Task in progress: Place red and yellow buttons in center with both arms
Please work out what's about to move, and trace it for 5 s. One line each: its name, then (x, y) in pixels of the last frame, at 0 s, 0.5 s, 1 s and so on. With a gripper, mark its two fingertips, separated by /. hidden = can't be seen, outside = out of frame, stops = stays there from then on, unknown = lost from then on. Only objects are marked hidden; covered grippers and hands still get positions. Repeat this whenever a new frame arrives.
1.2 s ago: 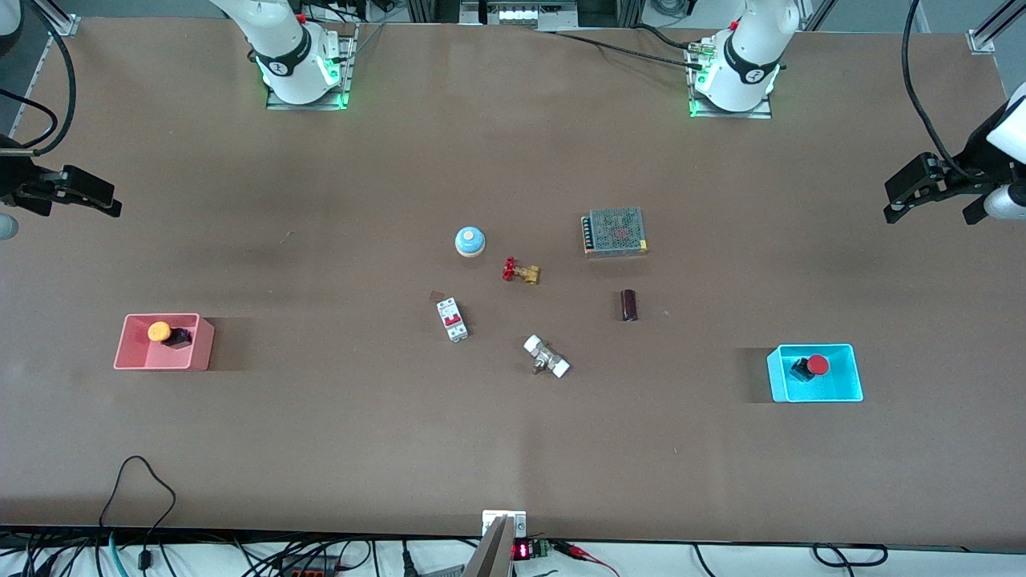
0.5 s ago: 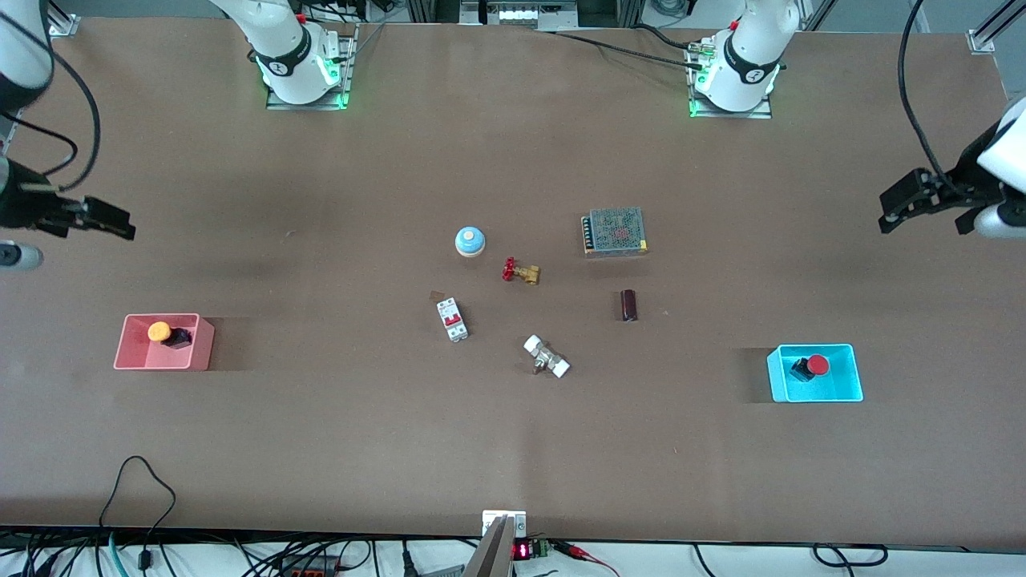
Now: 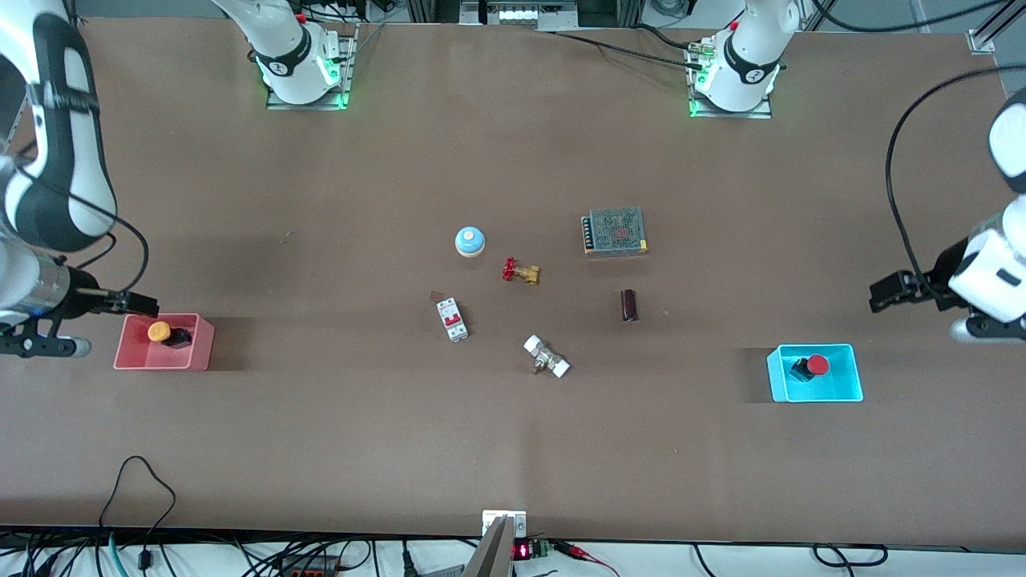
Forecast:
yellow push button: (168, 333) (168, 333) (168, 333) (168, 333) (169, 333) (171, 333) (144, 329) (228, 313) (319, 300) (336, 298) (337, 298)
red push button: (810, 367) (810, 367) (810, 367) (810, 367) (815, 370) (828, 378) (816, 368) (730, 348) (669, 349) (650, 351) (648, 351)
robot's left gripper: (874, 306)/(935, 304) (836, 355)/(886, 353) (803, 364)/(848, 363) (796, 365)/(835, 365) (803, 366)/(823, 365) (820, 375)/(841, 374) (812, 363)/(835, 362) (724, 350)/(746, 346) (661, 350)/(680, 343) (640, 354)/(657, 347) (634, 358)/(662, 346)
robot's right gripper: (103, 307)/(154, 311) (127, 337)/(174, 338) (141, 335)/(186, 336) (148, 334)/(192, 332) (160, 333)/(191, 332) (166, 333)/(186, 332) (130, 327)/(154, 325) (217, 310)/(239, 306) (316, 296)/(337, 297) (330, 291)/(350, 294) (330, 295)/(349, 299)

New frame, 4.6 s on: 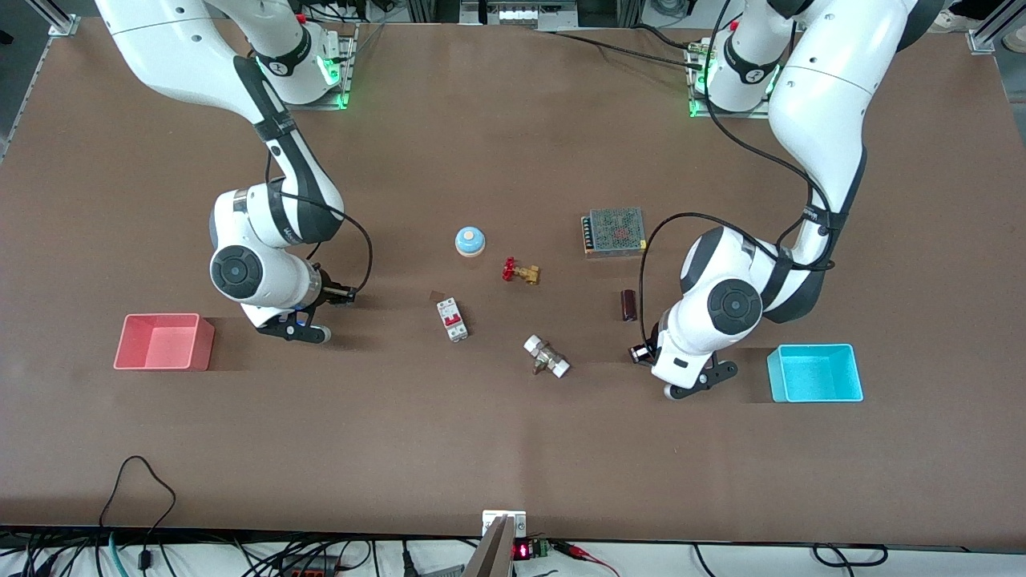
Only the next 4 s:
robot's left gripper: (639, 354)/(657, 347) (633, 359)/(665, 346) (654, 366)/(696, 350) (724, 354)/(773, 341) (808, 307)/(868, 299) (861, 267)/(930, 267) (882, 260)/(952, 259) (891, 246)/(962, 245) (894, 219)/(966, 217)
robot's right gripper: (329, 291)/(348, 294) (330, 297)/(349, 300) (320, 301)/(354, 308) (259, 306)/(306, 317) (123, 279)/(180, 288) (49, 236)/(111, 242) (62, 225)/(123, 230) (58, 224)/(119, 227) (49, 217)/(112, 220)

